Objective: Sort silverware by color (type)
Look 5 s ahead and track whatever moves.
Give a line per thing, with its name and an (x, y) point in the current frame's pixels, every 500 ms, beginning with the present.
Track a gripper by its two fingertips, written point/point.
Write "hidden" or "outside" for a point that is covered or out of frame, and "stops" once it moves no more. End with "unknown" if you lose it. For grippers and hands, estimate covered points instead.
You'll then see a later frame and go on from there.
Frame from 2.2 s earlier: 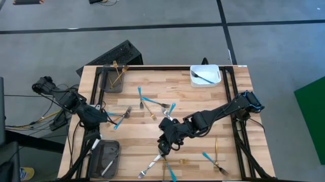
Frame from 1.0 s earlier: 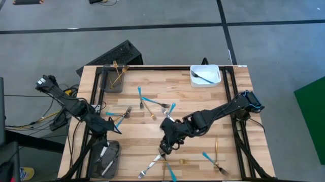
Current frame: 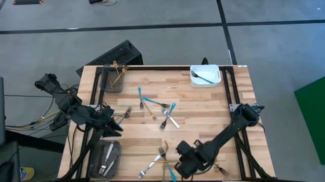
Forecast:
gold fork: (171, 161) (171, 161) (171, 161) hidden (160, 139) (150, 111) (140, 96) (131, 88) (121, 81) (117, 77) (117, 76)
teal-handled fork: (168, 164) (168, 164) (167, 163) (167, 156) (167, 154) stops
robot's left gripper: (123, 131)/(122, 135) (135, 131)/(134, 137) (130, 134)/(129, 139) (126, 129)/(126, 133) (129, 117)/(129, 122) (134, 102)/(136, 108) (144, 97)/(146, 104) (147, 93)/(148, 93) (125, 69)/(126, 70) (118, 70)/(118, 70) (113, 72)/(116, 73)
robot's right gripper: (182, 157)/(185, 154) (175, 160)/(176, 156) (175, 159)/(176, 155) (173, 154)/(173, 154) (168, 144)/(168, 144) (160, 113)/(160, 112) (150, 111)/(150, 111) (149, 103)/(150, 101) (150, 98)/(153, 95) (160, 102)/(163, 98) (170, 98)/(173, 94)

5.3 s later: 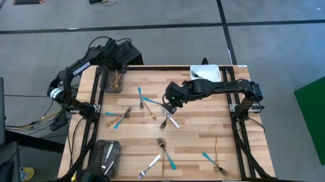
teal-handled fork: (215, 164) (215, 164) (215, 164) (215, 164) (215, 164) (215, 164) hidden hidden (200, 115) hidden hidden
robot's left gripper: (118, 69)/(122, 70) (132, 76)/(135, 78) (138, 89)/(140, 93) (142, 94)/(143, 98) (142, 94)/(144, 98) (142, 93)/(144, 97) (142, 88)/(144, 92) (143, 83)/(145, 87) (141, 76)/(144, 79) (135, 76)/(138, 80) (131, 69)/(134, 73)
robot's right gripper: (170, 100)/(173, 96) (185, 123)/(188, 119) (204, 152)/(207, 149) (209, 163)/(213, 160) (212, 162)/(215, 158) (212, 166)/(215, 163) (212, 162)/(213, 162) (198, 135)/(198, 135) (199, 99)/(199, 99) (200, 73)/(200, 72) (204, 68)/(205, 66)

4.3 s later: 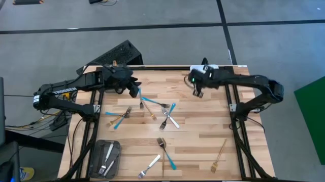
teal-handled fork: (123, 118) (123, 118) (123, 118) (123, 118) (123, 118) (123, 118) (124, 118) (130, 115) (143, 106) (149, 96) (155, 87)
robot's left gripper: (138, 79)/(141, 82) (133, 70)/(136, 74) (132, 70)/(135, 74) (130, 90)/(132, 93) (123, 112)/(125, 114) (121, 115)/(124, 118) (121, 118)/(123, 121) (123, 122)/(123, 122) (143, 109)/(143, 109) (152, 90)/(152, 90) (157, 89)/(157, 89)
robot's right gripper: (199, 82)/(199, 81) (203, 68)/(204, 67) (203, 69)/(204, 67) (196, 77)/(199, 75) (187, 87)/(190, 84) (185, 92)/(188, 90) (184, 96)/(187, 93) (180, 98)/(183, 96) (166, 96)/(168, 94) (161, 88)/(163, 83) (159, 84)/(161, 78)

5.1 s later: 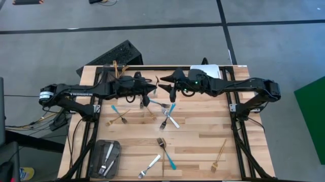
teal-handled fork: (156, 85) (156, 84) (167, 76) (188, 76) (205, 77) (204, 79) (204, 79) hidden hidden hidden hidden
robot's left gripper: (157, 87)/(157, 87) (157, 85)/(157, 85) (155, 81)/(156, 82) (151, 80)/(153, 83) (149, 84)/(151, 86) (145, 92)/(146, 94) (125, 108)/(128, 110) (122, 117)/(125, 118) (120, 119)/(123, 118) (122, 119)/(124, 119) (126, 121)/(126, 121)
robot's right gripper: (158, 86)/(160, 79) (158, 77)/(160, 73) (167, 69)/(167, 69) (199, 63)/(199, 63) (201, 70)/(201, 69) (192, 74)/(194, 73) (170, 88)/(171, 87) (169, 92)/(170, 90) (169, 90)/(171, 88) (169, 91)/(171, 89) (169, 93)/(170, 91)

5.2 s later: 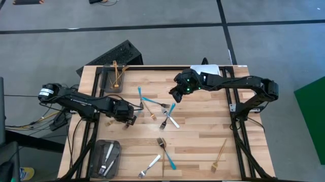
teal-handled fork: (125, 118) (128, 116) (131, 113) (135, 107) (144, 89) (151, 85) (159, 84) hidden hidden (203, 80) hidden
robot's left gripper: (127, 119)/(127, 119) (134, 117)/(136, 119) (133, 123)/(135, 126) (135, 117)/(136, 117) (144, 88)/(144, 88) (152, 84)/(152, 84) (159, 85)/(159, 85) (159, 81)/(159, 83) (151, 86)/(152, 88) (149, 86)/(151, 88) (142, 90)/(143, 92)
robot's right gripper: (169, 93)/(170, 91) (169, 93)/(170, 91) (168, 97)/(169, 95) (166, 96)/(167, 93) (158, 84)/(161, 82) (158, 80)/(161, 77) (157, 79)/(159, 76) (166, 74)/(166, 74) (195, 66)/(196, 66) (200, 67)/(204, 62) (181, 76)/(186, 72)

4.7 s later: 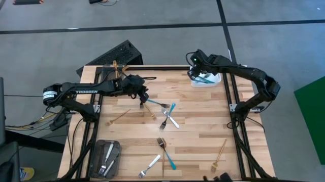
teal-handled fork: (156, 103) (156, 103) (156, 103) (158, 96) (159, 90) (160, 86) hidden hidden hidden (203, 78) (204, 79)
teal-handled fork: (141, 98) (141, 98) (141, 98) (138, 98) (135, 99) stops
robot's left gripper: (147, 87)/(148, 89) (140, 90)/(142, 91) (155, 99)/(155, 101) (154, 102)/(154, 104) (154, 102)/(154, 102) (159, 79)/(159, 79) (162, 80)/(162, 81) (160, 80)/(161, 82) (149, 83)/(151, 86) (146, 82)/(148, 85) (138, 93)/(140, 96)
robot's right gripper: (194, 70)/(200, 66) (177, 78)/(182, 75) (177, 85)/(182, 82) (178, 90)/(183, 86) (176, 90)/(181, 88) (164, 85)/(168, 84) (162, 75)/(165, 74) (168, 76)/(169, 75) (199, 69)/(199, 68) (205, 68)/(210, 65) (190, 76)/(196, 72)

